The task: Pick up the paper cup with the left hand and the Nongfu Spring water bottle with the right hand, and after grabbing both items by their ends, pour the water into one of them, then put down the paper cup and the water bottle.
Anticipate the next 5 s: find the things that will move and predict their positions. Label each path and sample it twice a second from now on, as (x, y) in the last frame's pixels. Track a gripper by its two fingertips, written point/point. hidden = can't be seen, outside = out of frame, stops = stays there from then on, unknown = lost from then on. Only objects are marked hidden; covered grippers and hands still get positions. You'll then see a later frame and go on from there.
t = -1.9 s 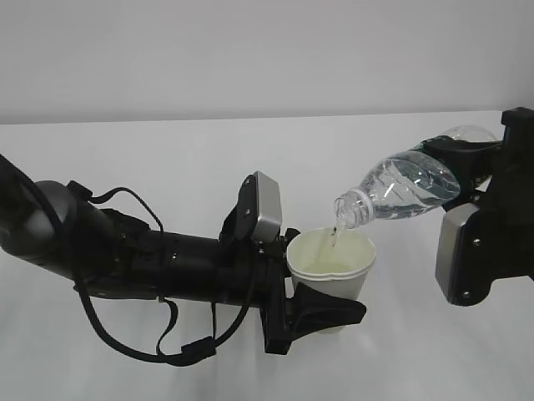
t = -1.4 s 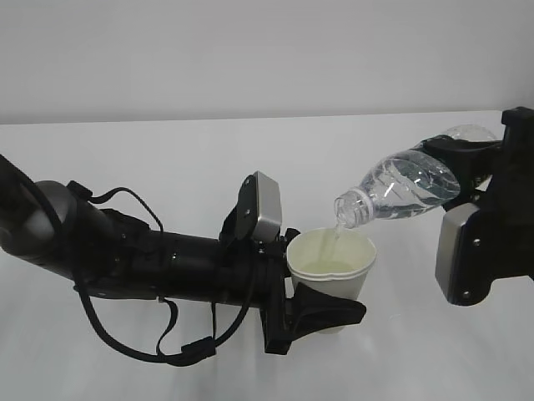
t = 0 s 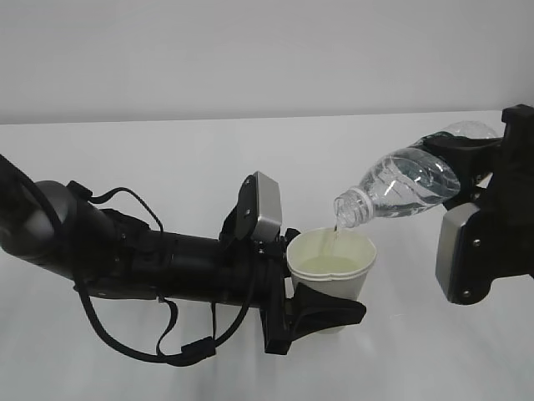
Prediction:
white paper cup: (330, 280) (330, 281) (330, 282) (330, 282) (330, 282) (330, 282) (330, 277) (330, 274) (329, 264) (326, 250) (324, 239)
clear water bottle with green label: (420, 173) (420, 173) (420, 172) (420, 172) (421, 171) (421, 170) (422, 166) (427, 153) (445, 115) (462, 91) (477, 73)
robot's left gripper: (353, 277)/(365, 314) (353, 277)/(365, 314) (354, 279)/(365, 317) (354, 279)/(365, 317) (354, 280)/(364, 317) (354, 279)/(364, 317) (353, 275)/(364, 312) (353, 270)/(365, 307) (352, 261)/(366, 297) (346, 239)/(364, 269) (345, 234)/(363, 263)
robot's right gripper: (429, 170)/(432, 141) (429, 169)/(433, 140) (429, 168)/(433, 139) (429, 167)/(433, 138) (430, 166)/(433, 137) (430, 166)/(434, 137) (428, 166)/(436, 136) (424, 165)/(440, 135) (422, 136)/(449, 113) (425, 113)/(455, 99) (437, 92)/(467, 83)

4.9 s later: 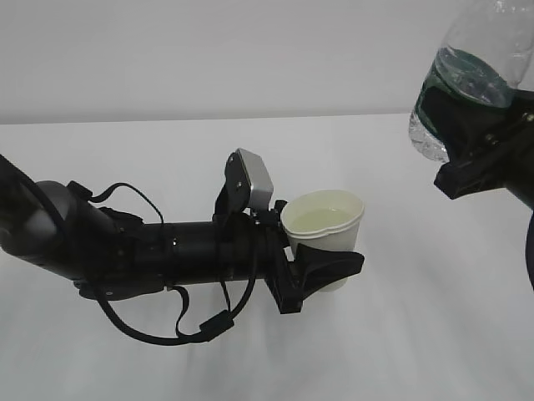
clear water bottle with green label: (474, 75) (492, 62) (484, 81) (472, 114) (456, 135) (436, 144) (424, 149) (414, 152) (405, 155) stops
robot's right gripper: (432, 97)/(462, 86) (455, 84)/(486, 78) (445, 106)/(475, 100) (439, 144)/(467, 141) (427, 173)/(454, 169) (409, 173)/(433, 170) (395, 188)/(418, 185) (389, 179)/(411, 177) (382, 179)/(404, 177) stops

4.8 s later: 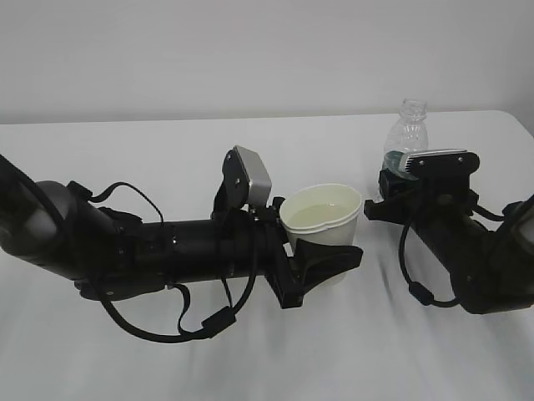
white paper cup: (321, 233) (321, 233) (321, 233) (321, 233) (321, 233) (321, 233) (319, 227) (302, 212) (256, 189) (196, 163) (147, 151)
clear water bottle with green label: (406, 155) (404, 159) (402, 164) (401, 168) stops
robot's left gripper: (343, 229)/(362, 257) (343, 229)/(362, 257) (343, 229)/(362, 257) (343, 229)/(362, 257) (343, 229)/(362, 257) (343, 229)/(362, 257) (340, 224)/(360, 250) (333, 214)/(354, 237) (268, 179)/(289, 194) (201, 149)/(222, 159) (179, 142)/(200, 153)
robot's right gripper: (385, 180)/(406, 178) (376, 181)/(404, 178) (373, 196)/(409, 190) (391, 195)/(430, 190) (419, 198)/(464, 194) (445, 203)/(495, 197) (449, 172)/(502, 159) (452, 183)/(504, 171) (458, 185)/(510, 175) stops

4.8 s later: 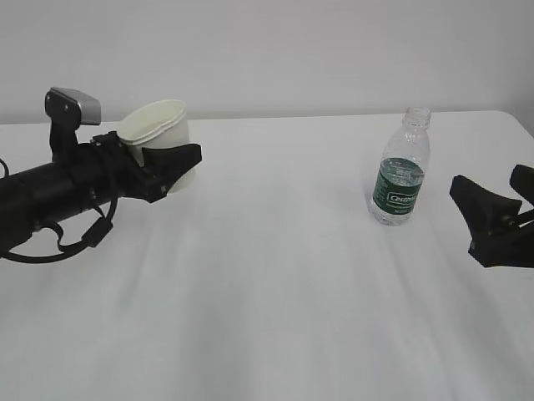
white paper cup: (159, 147) (128, 158) (96, 169) (68, 178) (54, 177) (40, 175) (54, 171) (69, 174) (73, 180) (77, 187) (80, 191)
robot's left gripper: (181, 142)/(202, 151) (176, 142)/(197, 153) (111, 165)/(135, 171) (82, 179)/(109, 184) (53, 183)/(83, 184) (52, 173)/(82, 174) (62, 174)/(92, 176) (80, 177)/(107, 178) (87, 189)/(113, 191) (85, 188)/(118, 192) (83, 199)/(119, 202)

